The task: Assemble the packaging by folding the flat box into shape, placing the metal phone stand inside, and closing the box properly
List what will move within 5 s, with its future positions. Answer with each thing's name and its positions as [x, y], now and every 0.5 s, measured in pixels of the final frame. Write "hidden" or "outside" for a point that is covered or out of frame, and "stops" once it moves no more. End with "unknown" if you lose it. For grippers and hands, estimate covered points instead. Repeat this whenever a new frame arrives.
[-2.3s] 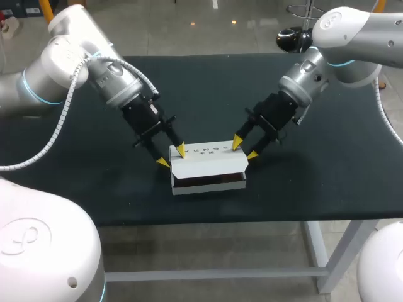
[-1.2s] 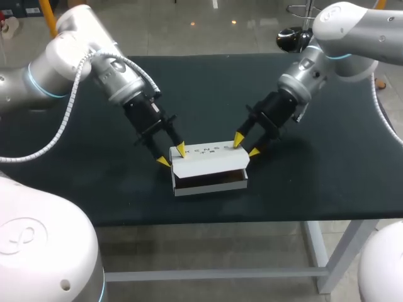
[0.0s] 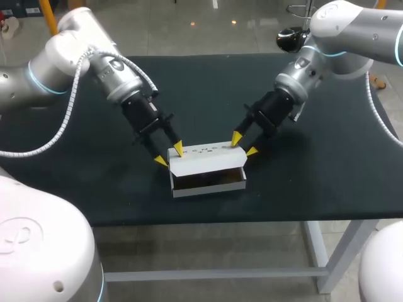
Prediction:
robot's left gripper: [172, 157] [171, 155] [171, 151] [170, 148] [170, 145] [171, 143] [172, 141] [173, 140] [172, 141] [173, 143] [172, 147]
robot's right gripper: [242, 149] [242, 148] [242, 148] [241, 147] [240, 146] [239, 145] [238, 143] [237, 143] [236, 143] [235, 144] [236, 147]

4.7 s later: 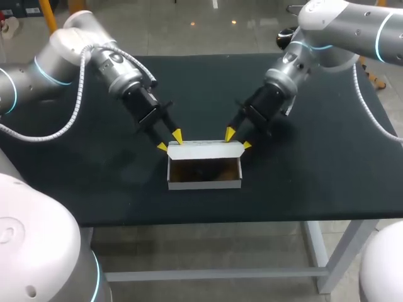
robot's left gripper: [173, 144] [173, 149] [172, 152] [171, 153] [169, 151] [167, 148] [170, 138] [174, 136] [174, 139] [180, 152] [183, 155]

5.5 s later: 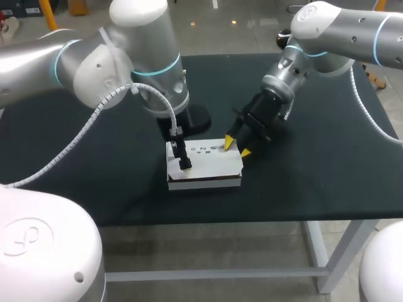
robot's left gripper: [184, 156] [187, 160] [188, 160] [192, 158] [191, 161] [191, 164] [192, 167] stops
robot's right gripper: [235, 152] [235, 152] [235, 152] [236, 152] [235, 153] [236, 153] [242, 151] [241, 152] [239, 159] [238, 164] [238, 166]

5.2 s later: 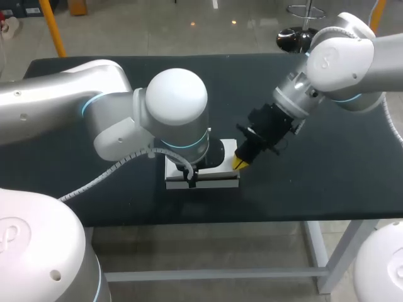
robot's left gripper: [192, 169] [191, 170] [190, 170] [190, 168] [176, 161] [175, 164] [174, 167] [173, 167] [172, 169] [176, 164] [181, 164]
robot's right gripper: [238, 166] [237, 166] [236, 167] [236, 167] [235, 167] [235, 168] [234, 171] [233, 171] [234, 173] [234, 162] [258, 141]

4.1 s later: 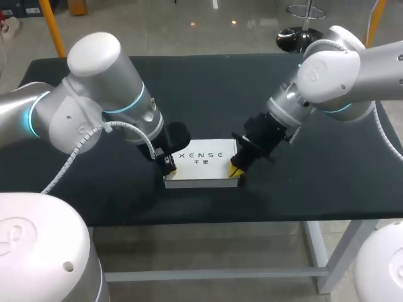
white cardboard box: [201, 164] [201, 164] [201, 164] [201, 164] [201, 164] [201, 164] [201, 164] [201, 164] [201, 159] [200, 150] [200, 141]
robot's left gripper: [172, 169] [177, 164] [179, 164] [182, 163] [194, 187] [196, 199] [199, 200] [201, 193] [199, 182] [197, 173] [198, 161]
robot's right gripper: [234, 173] [237, 157] [264, 136] [272, 134] [289, 124] [294, 124] [293, 124] [299, 122] [303, 117] [302, 113] [301, 113]

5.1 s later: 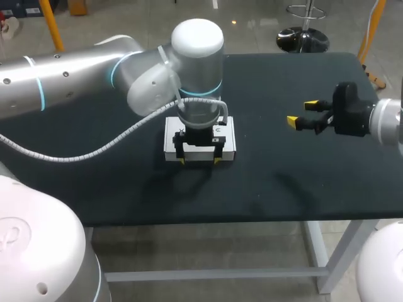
white cardboard box: [200, 139] [198, 127] [195, 115] [195, 105] [195, 95] [194, 88] [193, 82] [192, 77] stops
robot's left gripper: [198, 158] [196, 145] [192, 130] [192, 120] [192, 109] [190, 98] [189, 90] [188, 91] [176, 97] [163, 108] [154, 111]

